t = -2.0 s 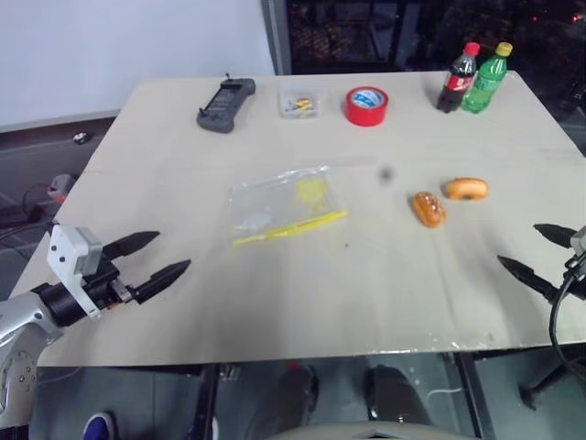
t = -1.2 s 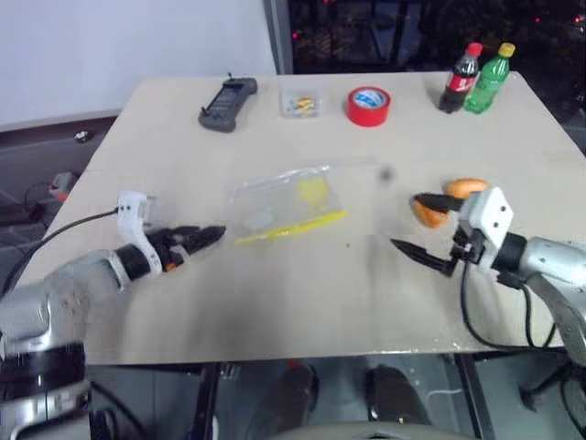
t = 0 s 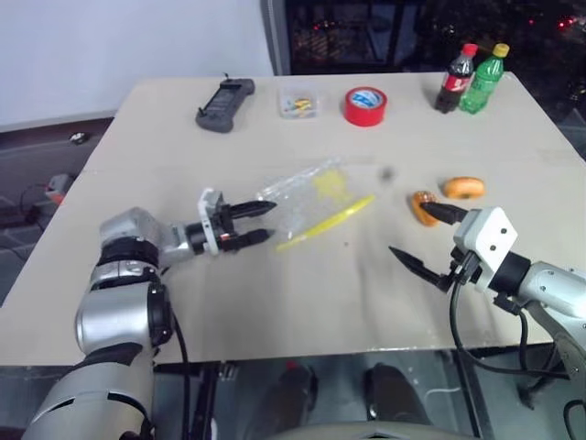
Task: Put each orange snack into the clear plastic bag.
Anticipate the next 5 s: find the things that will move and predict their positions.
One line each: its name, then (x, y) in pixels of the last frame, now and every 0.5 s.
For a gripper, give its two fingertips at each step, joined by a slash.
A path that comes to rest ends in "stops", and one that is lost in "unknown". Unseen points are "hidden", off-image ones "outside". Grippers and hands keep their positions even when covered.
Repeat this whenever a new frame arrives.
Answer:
clear plastic bag with yellow zipper: (313, 202) (327, 196) (341, 191) (348, 173) (325, 169) (304, 167) (301, 170) (297, 171) (303, 183) (311, 197) (319, 212)
left gripper: (276, 232)/(277, 204) (297, 221)/(299, 203) (315, 210)/(316, 205) (329, 175)/(330, 172) (305, 164)/(306, 162) (291, 167)/(292, 164) (295, 170)/(296, 168) (288, 173)/(289, 170) (291, 184)/(291, 181) (289, 198)/(289, 195) (287, 212)/(287, 209)
right gripper: (418, 204)/(388, 246) (410, 202)/(381, 244) (403, 201)/(374, 244) (395, 191)/(369, 224) (370, 179)/(359, 193) (349, 171)/(341, 182) (342, 170)/(330, 189) (345, 178)/(334, 196) (361, 197)/(349, 217) (367, 212)/(353, 233) (373, 227)/(358, 249)

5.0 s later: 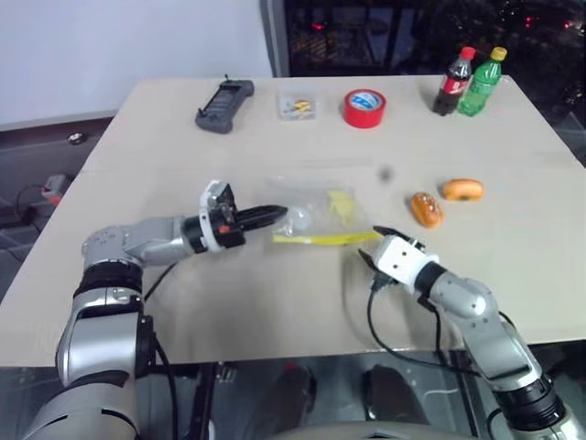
clear plastic bag with yellow zipper: (319, 212) (318, 205) (315, 200) (334, 181) (330, 180) (331, 181) (331, 181) (336, 179) (329, 186) (323, 189) (325, 183)
left gripper: (287, 212)/(287, 209) (291, 202)/(292, 199) (291, 202)/(292, 199) (263, 175)/(276, 177) (289, 183)/(318, 204) (299, 188)/(320, 207) (309, 194)/(312, 197) (297, 184)/(299, 187) (298, 197)/(301, 201) (290, 203)/(293, 209) (286, 197)/(288, 202)
right gripper: (373, 227)/(358, 249) (362, 208)/(348, 236) (358, 201)/(353, 212) (375, 166)/(373, 170) (363, 165)/(361, 169) (358, 165)/(355, 169) (359, 166)/(356, 170) (371, 176)/(369, 179) (356, 183)/(354, 186) (357, 181)/(355, 185) (348, 174)/(347, 177)

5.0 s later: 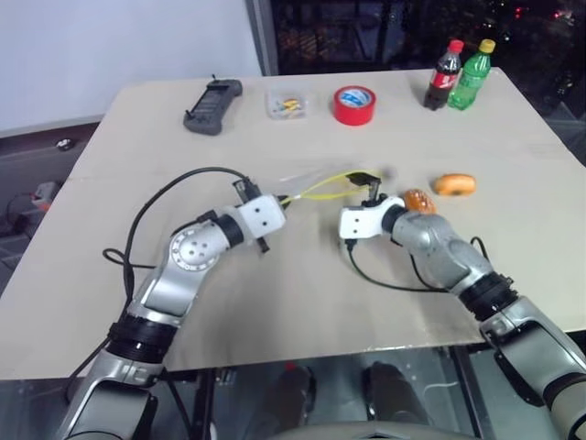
clear plastic bag with yellow zipper: (325, 183) (323, 178) (323, 178) (324, 180) (323, 188) (318, 197) (317, 194) stops
orange bun with sesame topping: (419, 207) (421, 207) (402, 198) (372, 187) (346, 191) (320, 193) stops
orange oblong bun: (455, 185) (457, 185) (456, 185) (455, 185) (455, 185) (455, 185) (457, 184) (458, 183) (476, 178) (460, 190) (462, 188)
left gripper: (286, 197)/(288, 202) (285, 192)/(288, 196) (285, 193)/(288, 196) (287, 195)/(290, 199) (294, 203)/(297, 208) (297, 215)/(299, 219) (291, 207)/(293, 211) (285, 198)/(287, 202) (281, 199)/(284, 203) stops
right gripper: (348, 174)/(347, 177) (415, 190)/(395, 201) (410, 190)/(390, 205) (379, 182)/(365, 196) (354, 186)/(342, 200) (340, 185)/(330, 200) (394, 178)/(381, 194) (448, 172)/(431, 187) (472, 166)/(448, 172) (464, 192)/(435, 207) (472, 184)/(447, 193)

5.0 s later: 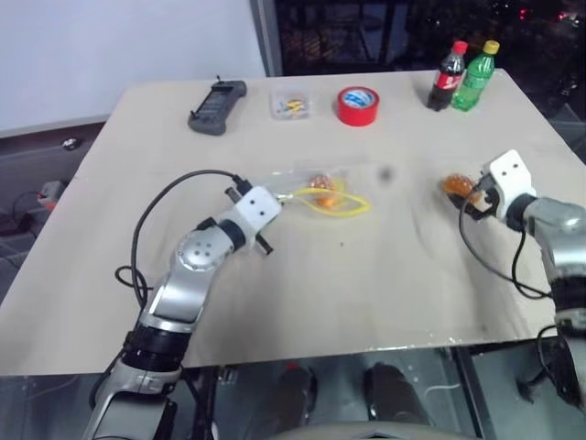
clear plastic bag with yellow zipper: (315, 191) (314, 191) (311, 192) (305, 199) (300, 198) (293, 197) (290, 194) (287, 191) (285, 191) (284, 191) (300, 170)
orange bun with sesame topping: (322, 192) (322, 192) (320, 193) (318, 194) (309, 194) (300, 193) (297, 190) (293, 187) (288, 189) (287, 189) (297, 170)
orange oblong bun: (462, 188) (451, 191) (385, 199) (325, 213) (311, 207) (299, 202) (297, 198) (294, 195) (291, 196) (291, 196) (312, 167)
left gripper: (279, 198)/(282, 202) (279, 200)/(282, 203) (280, 201)/(283, 205) (284, 211)/(287, 214) (277, 211)/(280, 214) (271, 208)/(274, 212) (266, 205)/(269, 209) (262, 203)/(265, 206) (262, 208)/(265, 212) (262, 209)/(266, 213) (261, 173)/(265, 177)
right gripper: (472, 184)/(447, 193) (447, 185)/(446, 193) (390, 187)/(381, 195) (333, 202)/(323, 212) (333, 191)/(319, 208) (339, 181)/(323, 209) (336, 184)/(328, 200) (333, 187)/(332, 192) (329, 183)/(328, 190) (331, 180)/(326, 201) (347, 145)/(345, 150)

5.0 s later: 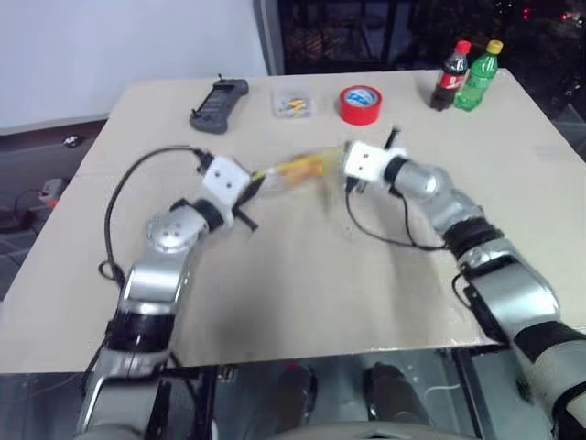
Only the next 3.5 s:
clear plastic bag with yellow zipper: (300, 170) (334, 151) (346, 186) (352, 184) (352, 184) (350, 185) (348, 181) (365, 153)
orange bun with sesame topping: (297, 170) (329, 164) (331, 187) (332, 191) (333, 192) (333, 191) (336, 187) (355, 153)
orange oblong bun: (312, 167) (350, 161) (361, 187) (365, 188) (364, 189) (363, 190) (361, 184) (383, 152)
left gripper: (261, 173)/(265, 177) (288, 141)/(292, 146) (308, 187)/(309, 194) (316, 190)/(317, 198) (314, 192)/(315, 199) (311, 187)/(313, 195) (305, 178)/(307, 184) (318, 149)/(320, 156)
right gripper: (347, 145)/(345, 150) (420, 133)/(418, 140) (363, 172)/(357, 203) (328, 187)/(326, 203) (323, 192)/(324, 200) (343, 184)/(344, 192) (405, 158)/(404, 164) (432, 143)/(431, 150)

